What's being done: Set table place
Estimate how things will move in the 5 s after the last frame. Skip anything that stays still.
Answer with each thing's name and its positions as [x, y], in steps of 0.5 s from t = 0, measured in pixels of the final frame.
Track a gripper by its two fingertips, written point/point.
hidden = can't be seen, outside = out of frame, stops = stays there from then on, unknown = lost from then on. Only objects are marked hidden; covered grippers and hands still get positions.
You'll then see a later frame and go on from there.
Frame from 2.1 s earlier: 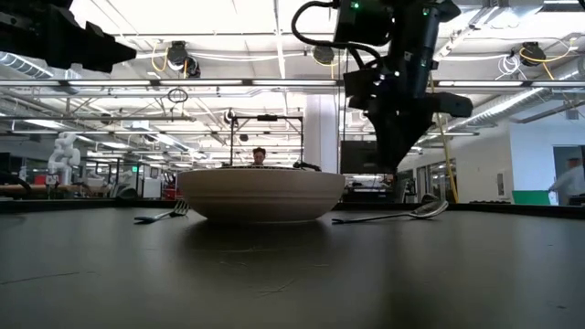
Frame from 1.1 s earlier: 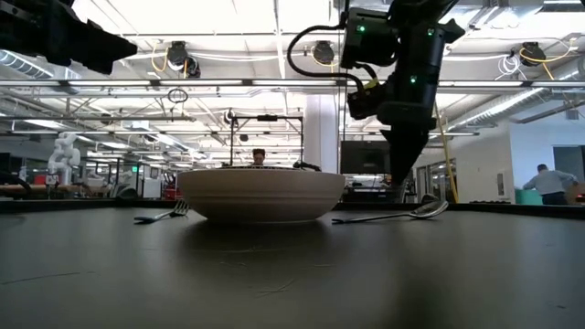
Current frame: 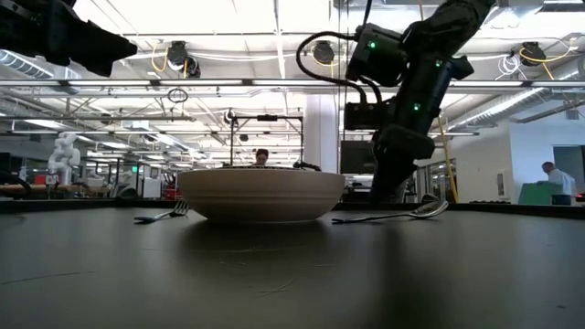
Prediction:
metal spoon: [404, 214] [410, 214] [416, 215] [436, 217] [457, 218] stops
left gripper: [136, 48]/[135, 54] [136, 48]/[135, 54] [136, 48]/[135, 54] [137, 47]/[136, 53] [138, 46]/[137, 51] [142, 42]/[141, 47] [146, 39]/[146, 43] [150, 36]/[149, 40] [150, 43]/[149, 47] [150, 47]/[149, 50] [150, 47]/[149, 51]
right gripper: [375, 204]/[378, 202] [381, 213]/[382, 210] [388, 223]/[386, 218] [399, 192]/[399, 190] [411, 162]/[413, 162] [416, 154]/[419, 155] [420, 147]/[424, 147] [436, 142]/[441, 143] [444, 156]/[451, 156] [435, 179]/[449, 180] [443, 201]/[462, 201]

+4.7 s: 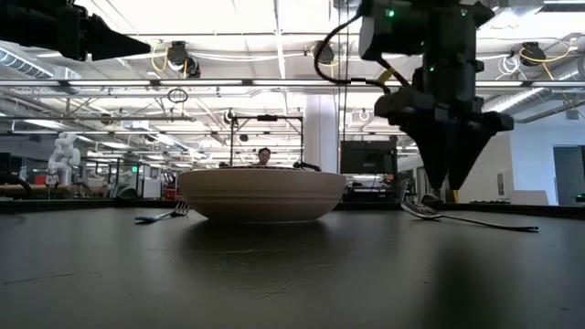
metal spoon: [457, 218] [457, 218] [448, 219] [445, 219] [449, 218] [437, 184] [395, 146] [351, 114] [322, 115] [305, 129] [288, 143]
right gripper: [436, 188]/[455, 190] [448, 210]/[466, 208] [443, 220]/[460, 218] [442, 223]/[454, 222] [451, 226]/[455, 223] [441, 186]/[445, 186] [400, 148]/[403, 148] [358, 116]/[360, 116] [332, 116]/[335, 116] [318, 125]/[321, 125] [304, 135]/[307, 135]

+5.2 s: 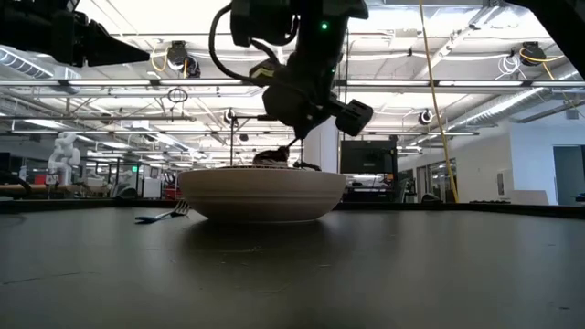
metal spoon: [282, 149] [263, 147] [271, 156] [276, 167] [277, 173] stops
right gripper: [298, 139]/[302, 139] [279, 133]/[283, 133] [281, 143]/[285, 143] [282, 152]/[287, 153] [282, 159]/[287, 160] [281, 162]/[287, 163] stops

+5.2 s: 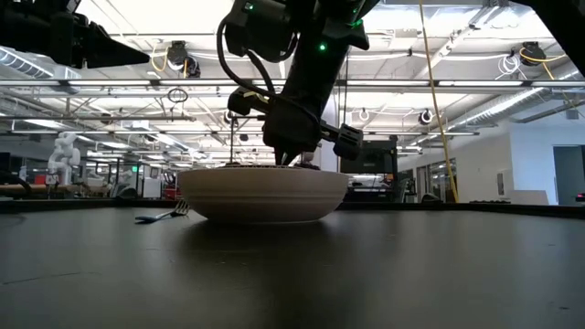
left gripper: [149, 57]/[148, 61] [149, 57]/[148, 61] [149, 57]/[148, 61] [149, 57]/[148, 61] [149, 59]/[148, 64] [149, 57]/[148, 62] [147, 56]/[147, 61] [145, 58]/[146, 64] [145, 65]/[145, 71] [146, 82]/[146, 87] [141, 86]/[141, 91]
right gripper: [278, 165]/[285, 165] [278, 165]/[286, 166] [278, 158]/[287, 160] [278, 142]/[287, 145] [288, 103]/[292, 106] [320, 87]/[323, 88] [357, 83]/[360, 85] [391, 84]/[393, 87] [404, 76]/[405, 81] [404, 82]/[405, 87] [406, 85]/[407, 90]

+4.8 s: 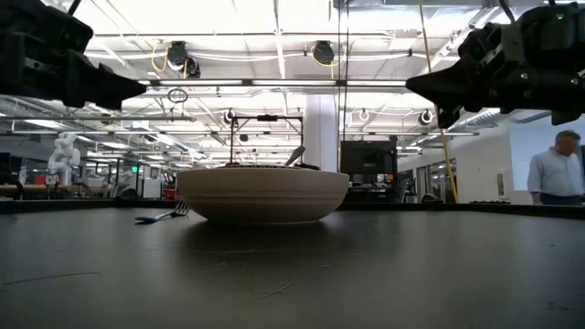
right gripper: [406, 82]/[407, 87] [407, 90]/[408, 94] [404, 88]/[405, 92] [404, 88]/[405, 92] [405, 91]/[405, 96] [405, 92]/[406, 98] [405, 92]/[406, 98] [405, 91]/[406, 96] [407, 83]/[408, 88] [422, 62]/[423, 66] [432, 61]/[433, 66]

